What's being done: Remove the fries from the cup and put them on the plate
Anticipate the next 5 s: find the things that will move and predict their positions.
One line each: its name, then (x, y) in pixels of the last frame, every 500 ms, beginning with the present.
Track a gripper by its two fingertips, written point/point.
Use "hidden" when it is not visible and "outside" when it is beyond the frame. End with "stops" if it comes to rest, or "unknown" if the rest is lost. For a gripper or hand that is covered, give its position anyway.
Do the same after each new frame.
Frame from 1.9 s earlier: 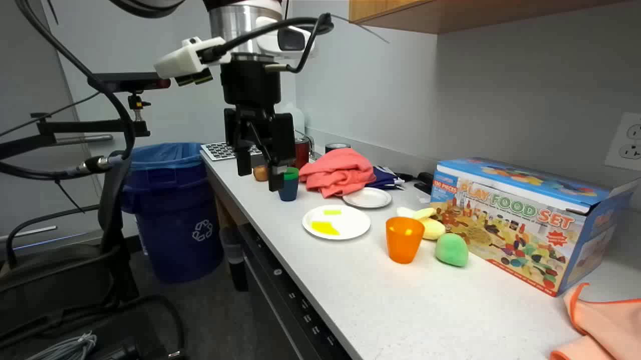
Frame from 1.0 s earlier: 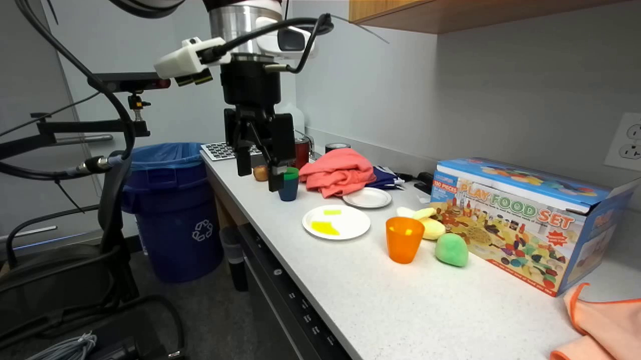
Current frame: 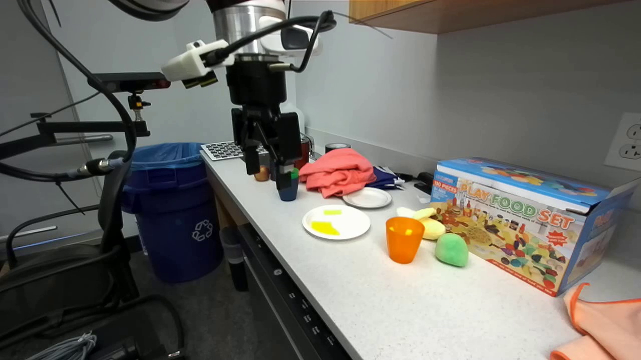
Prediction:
gripper: (285, 187)/(256, 174) (326, 183)/(296, 170) (386, 175)/(350, 166) (391, 174)/(355, 166) (401, 189)/(366, 178) (413, 203)/(379, 191) (431, 221)/(395, 207) (436, 239)/(404, 221) (437, 239)/(405, 221) (439, 246)/(408, 227) (436, 249)/(416, 235)

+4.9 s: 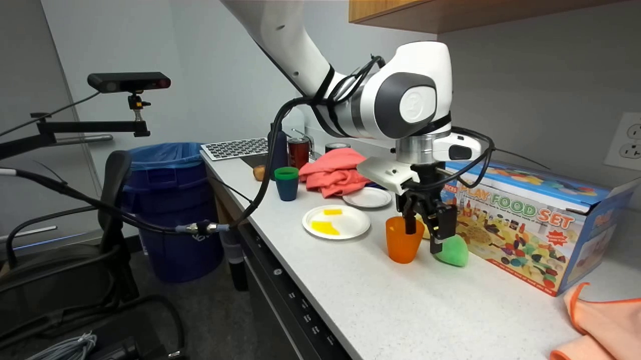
orange plastic cup: (404, 239) (408, 236) (398, 228) (387, 218) (383, 204) (392, 192) (392, 193) (374, 191) (365, 180) (362, 176) (360, 177)
gripper: (436, 252)/(412, 235) (430, 244)/(422, 238) (416, 230)/(415, 230) (403, 217)/(401, 216) (396, 198)/(394, 199) (404, 181)/(403, 181) (407, 180)/(405, 181) (379, 185)/(378, 185) (378, 168)/(376, 169) (374, 165)/(373, 166) (373, 168)/(371, 168)

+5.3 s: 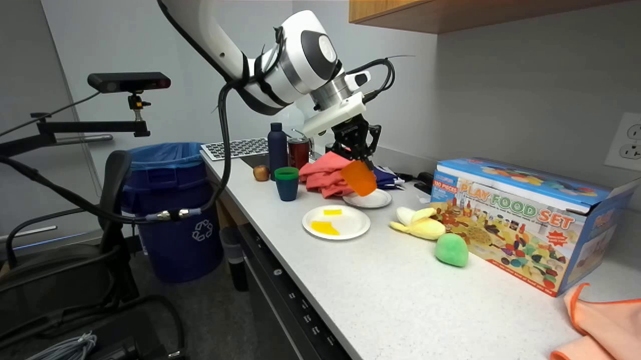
orange plastic cup: (359, 178) (358, 178) (358, 178) (358, 178) (362, 183) (365, 184) (367, 182) (371, 173) (371, 168) (371, 161) (374, 145)
gripper: (371, 168)/(370, 169) (371, 168)/(369, 169) (371, 168)/(369, 169) (371, 168)/(369, 169) (374, 172)/(372, 173) (374, 173)/(372, 174) (374, 167)/(373, 168) (372, 157)/(372, 159) (367, 153)/(367, 155) (364, 149)/(363, 150) (366, 129)/(366, 131)

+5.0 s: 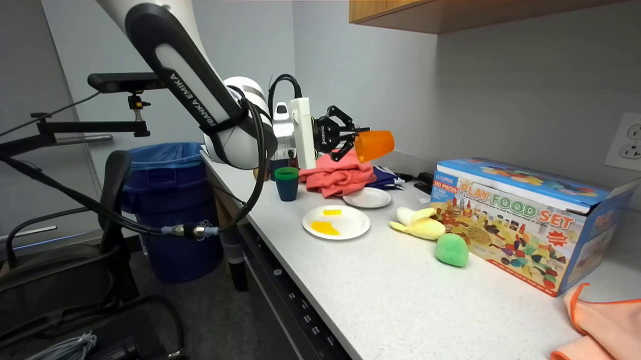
orange plastic cup: (374, 145) (374, 143) (375, 159) (375, 183) (373, 200) (365, 224) (360, 201) (378, 191) (378, 192) (378, 197) (382, 211)
gripper: (366, 129)/(366, 131) (363, 127)/(364, 129) (366, 143)/(366, 145) (375, 166)/(374, 167) (383, 186)/(382, 187) (380, 216)/(378, 216) (376, 197)/(374, 197) (398, 190)/(396, 190) (394, 189)/(393, 189) (396, 194)/(395, 194) (400, 211)/(399, 211)

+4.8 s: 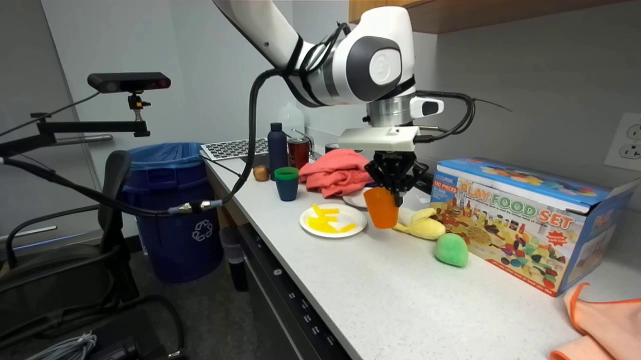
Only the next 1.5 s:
orange plastic cup: (382, 207) (383, 217) (385, 226) (385, 226)
gripper: (399, 205)/(397, 205) (401, 216)/(399, 216) (405, 221)/(394, 219) (416, 217)/(384, 211)

